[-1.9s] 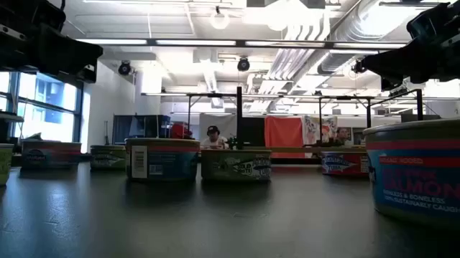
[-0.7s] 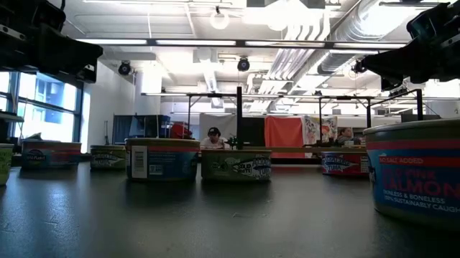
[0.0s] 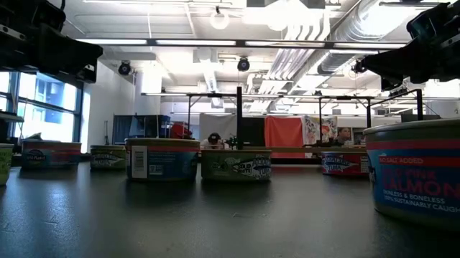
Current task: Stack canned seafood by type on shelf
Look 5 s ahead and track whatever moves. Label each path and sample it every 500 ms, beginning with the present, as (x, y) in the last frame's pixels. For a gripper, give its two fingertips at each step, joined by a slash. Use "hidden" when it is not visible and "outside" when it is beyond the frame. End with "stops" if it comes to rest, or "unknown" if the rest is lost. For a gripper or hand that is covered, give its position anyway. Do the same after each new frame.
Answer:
red tuna can: (346, 163) (346, 163) (346, 163) (346, 163) (346, 163) (346, 163) (344, 163) (331, 163) (302, 159) (273, 153) (264, 150)
left gripper: (102, 52)/(102, 49) (102, 52)/(102, 49) (103, 51)/(102, 48) (104, 49)/(103, 46) (105, 47)/(105, 44) (110, 50)/(109, 46) (116, 51)/(116, 47) (135, 47)/(134, 44) (178, 67)/(180, 63) (226, 104)/(232, 96) (244, 139)/(255, 122)
right gripper: (362, 64)/(362, 62) (362, 64)/(362, 62) (356, 62)/(356, 59) (342, 56)/(343, 51) (328, 50)/(330, 43) (336, 102)/(334, 97) (346, 152)/(342, 145) (333, 160)/(329, 153) (300, 152)/(297, 146) (268, 139)/(265, 135) (261, 131)/(258, 128)

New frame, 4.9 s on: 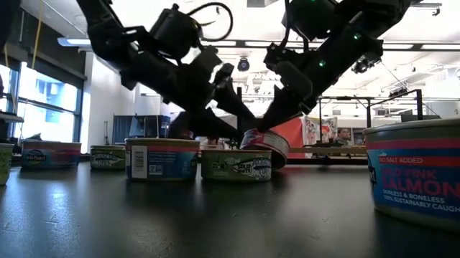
red tuna can: (264, 150) (262, 148) (263, 148) (263, 140) (275, 135) (286, 122) (272, 127) (268, 138) (268, 140) (265, 140) (264, 140)
left gripper: (243, 137)/(256, 121) (247, 148)/(254, 127) (248, 149)/(251, 131) (251, 136)/(249, 130) (241, 135)/(241, 127) (224, 127)/(225, 120) (185, 106)/(187, 103) (172, 104)/(174, 101) (175, 99)/(177, 97) (178, 95)/(180, 92) (179, 95)/(180, 92)
right gripper: (262, 131)/(259, 128) (257, 128)/(254, 125) (257, 126)/(254, 123) (269, 119)/(262, 113) (280, 126)/(275, 116) (291, 121)/(289, 108) (276, 130)/(276, 116) (275, 136)/(272, 121) (276, 132)/(275, 126) (275, 134)/(273, 132) (269, 127)/(267, 125)

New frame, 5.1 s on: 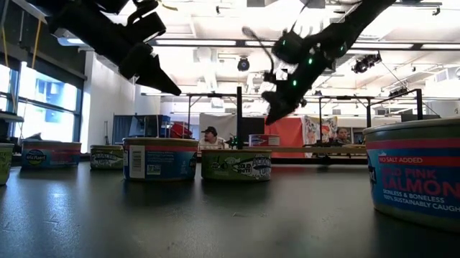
blue salmon can: (160, 159) (160, 159) (160, 159) (160, 159) (164, 159) (165, 153) (165, 146) (159, 142) (143, 145) (134, 155) (135, 158)
left gripper: (179, 95)/(180, 92) (177, 97)/(179, 94) (176, 87)/(174, 78) (180, 76)/(180, 71) (168, 136)/(178, 127) (165, 137)/(173, 129) (165, 118)/(168, 114) (154, 111)/(156, 106) (141, 117)/(143, 113) (140, 113)/(142, 109) (149, 103)/(151, 98)
right gripper: (267, 125)/(265, 123) (255, 45)/(253, 42) outside (352, 44)/(349, 38) (317, 98)/(312, 92) (282, 101)/(277, 95) (250, 89)/(246, 81) (209, 117)/(204, 96) (177, 151)/(175, 120) (156, 164)/(154, 131) (178, 150)/(175, 126)

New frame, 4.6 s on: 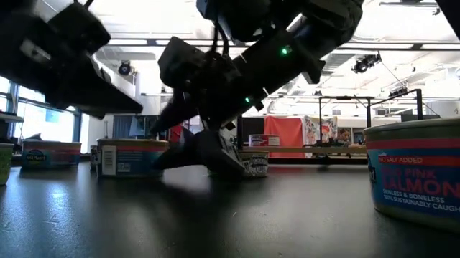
blue salmon can: (132, 158) (135, 158) (138, 159) (140, 160) (141, 160) (141, 160) (161, 157) (185, 153) (201, 143) (198, 138) (290, 94)
left gripper: (140, 112)/(142, 108) (151, 100)/(153, 96) (161, 89)/(164, 84) (162, 89)/(168, 84) (147, 106)/(159, 101) (133, 123)/(150, 118) (154, 129)/(166, 124) (184, 133)/(188, 128) (203, 111)/(207, 106) (207, 95)/(211, 89) (177, 71)/(180, 65)
right gripper: (152, 166)/(150, 133) (184, 147)/(181, 124) (215, 128)/(211, 115) (231, 117)/(226, 111) (222, 120)/(217, 113) (214, 122)/(208, 114) (216, 134)/(204, 114) (221, 149)/(202, 113) (206, 168)/(208, 110) (208, 150)/(219, 107) (297, 101)/(301, 74)

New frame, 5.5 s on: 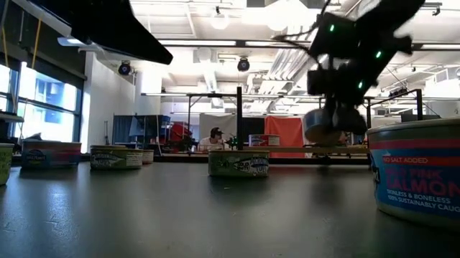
blue salmon can: (322, 127) (316, 137) (315, 137) (313, 138) (309, 138) (309, 138) (306, 139) (313, 139) stops
left gripper: (169, 63)/(172, 57) (168, 62)/(171, 57) (168, 62)/(171, 57) (168, 62)/(171, 57) (168, 62)/(171, 57) (168, 62)/(171, 56) (169, 62)/(172, 56) (169, 62)/(172, 56) (174, 67)/(176, 62) (200, 45)/(204, 37) (231, 16)/(237, 5)
right gripper: (326, 134)/(324, 114) (316, 144)/(316, 127) (307, 127)/(305, 124) (315, 130)/(313, 128) (309, 131)/(307, 128) (308, 131)/(306, 129) (305, 132)/(303, 129) (309, 126)/(307, 123) (313, 79)/(309, 76) (321, 61)/(316, 57) (329, 52)/(325, 47)

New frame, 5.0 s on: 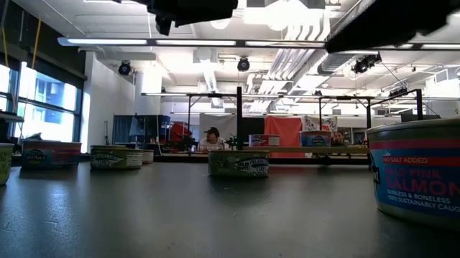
green tuna can: (238, 163) (238, 163) (238, 163) (238, 163) (238, 163) (238, 163) (240, 163) (241, 163) (246, 160) (257, 147) (260, 145)
left gripper: (231, 16)/(237, 5) (206, 47)/(208, 44) (194, 99)/(196, 96) (190, 82)/(193, 79) (193, 55)/(196, 52) (200, 71)/(203, 68) (212, 105)/(217, 100) (225, 139)/(231, 133) (239, 151)/(244, 146) (259, 124)/(264, 119) (262, 118)/(266, 113)
right gripper: (329, 52)/(325, 47) (325, 18)/(322, 6) (311, 102)/(305, 95) (306, 111)/(302, 106) (318, 102)/(315, 98) (327, 82)/(324, 76) (323, 71)/(321, 60) (319, 61)/(318, 43) (314, 63)/(314, 45) (302, 107)/(289, 95) (295, 133)/(275, 111)

